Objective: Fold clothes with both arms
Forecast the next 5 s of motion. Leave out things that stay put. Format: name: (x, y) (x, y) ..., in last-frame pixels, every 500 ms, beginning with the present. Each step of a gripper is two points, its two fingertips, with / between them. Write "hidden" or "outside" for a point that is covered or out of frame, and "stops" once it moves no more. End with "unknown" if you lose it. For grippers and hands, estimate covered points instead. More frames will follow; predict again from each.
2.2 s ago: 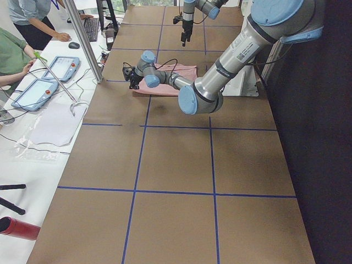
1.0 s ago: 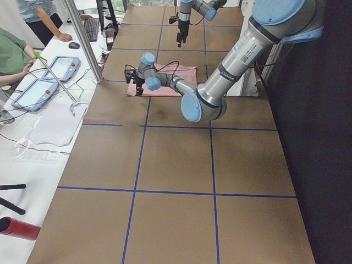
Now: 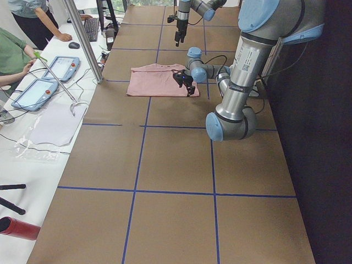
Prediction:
robot's left gripper: (186, 96)/(179, 88) (195, 98)/(187, 90) (200, 99)/(193, 91) (202, 97)/(195, 90) (203, 98)/(196, 91) (202, 98)/(195, 91) (200, 98)/(194, 92) (199, 98)/(194, 93) (197, 95)/(197, 94) (196, 90)/(196, 90) (196, 89)/(196, 89)
robot's right gripper: (177, 47)/(182, 44) (177, 47)/(182, 44) (177, 47)/(182, 43) (177, 47)/(182, 43) (177, 47)/(182, 43) (177, 47)/(181, 43) (177, 47)/(181, 43) (177, 46)/(181, 43) (177, 46)/(181, 43) (178, 49)/(183, 46) (183, 62)/(189, 57)

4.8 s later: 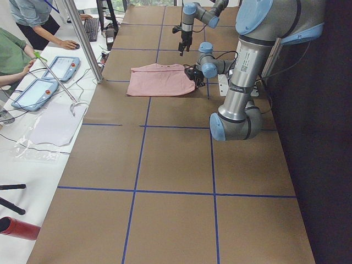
pink shirt: (162, 80) (162, 80) (162, 80) (162, 80) (162, 80) (162, 80) (162, 80) (163, 79) (163, 80) (169, 80) (177, 81)
robot's left gripper: (196, 89)/(196, 89) (196, 89)/(195, 88) (195, 88)/(195, 88) (195, 88)/(195, 88) (195, 88)/(195, 88) (196, 88)/(196, 88) (196, 88)/(196, 88) (196, 88)/(195, 88) (196, 88)/(196, 88) (204, 89)/(203, 89) (213, 85)/(213, 85)
robot's right gripper: (182, 56)/(187, 52) (184, 68)/(191, 63) (186, 72)/(193, 66) (188, 73)/(195, 67) (190, 73)/(196, 67) (190, 74)/(196, 68) (191, 73)/(195, 70) (192, 72)/(193, 71) (192, 72)/(192, 71) (198, 70)/(198, 69) (205, 68)/(205, 67)

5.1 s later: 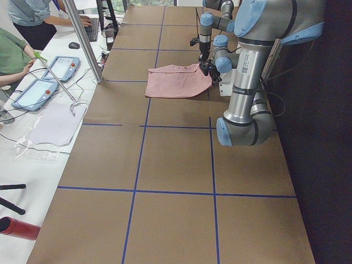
pink shirt: (178, 81) (173, 82) (169, 82) (166, 82) (163, 82) stops
robot's left gripper: (213, 85)/(213, 85) (196, 80)/(196, 79) (183, 79)/(183, 79) (166, 80)/(166, 80) (145, 87)/(143, 84) (143, 90)/(138, 79) (139, 95)/(138, 83) (129, 122)/(133, 109) (133, 157)/(142, 143) (141, 173)/(149, 156) (145, 180)/(153, 163)
robot's right gripper: (204, 68)/(204, 67) (188, 65)/(188, 64) (177, 64)/(178, 64) (165, 67)/(165, 66) (145, 68)/(149, 67) (134, 62)/(142, 59) (133, 41)/(138, 36) (148, 13)/(149, 7) (167, 4)/(166, 0) (170, 4)/outside (170, 5)/(170, 1)

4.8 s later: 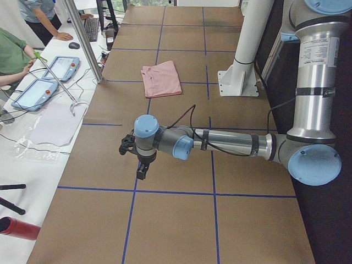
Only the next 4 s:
robot's left gripper: (144, 177)/(151, 161) (145, 188)/(153, 171) (147, 197)/(155, 179) (150, 199)/(157, 180) (153, 199)/(157, 179) (154, 196)/(157, 177) stops

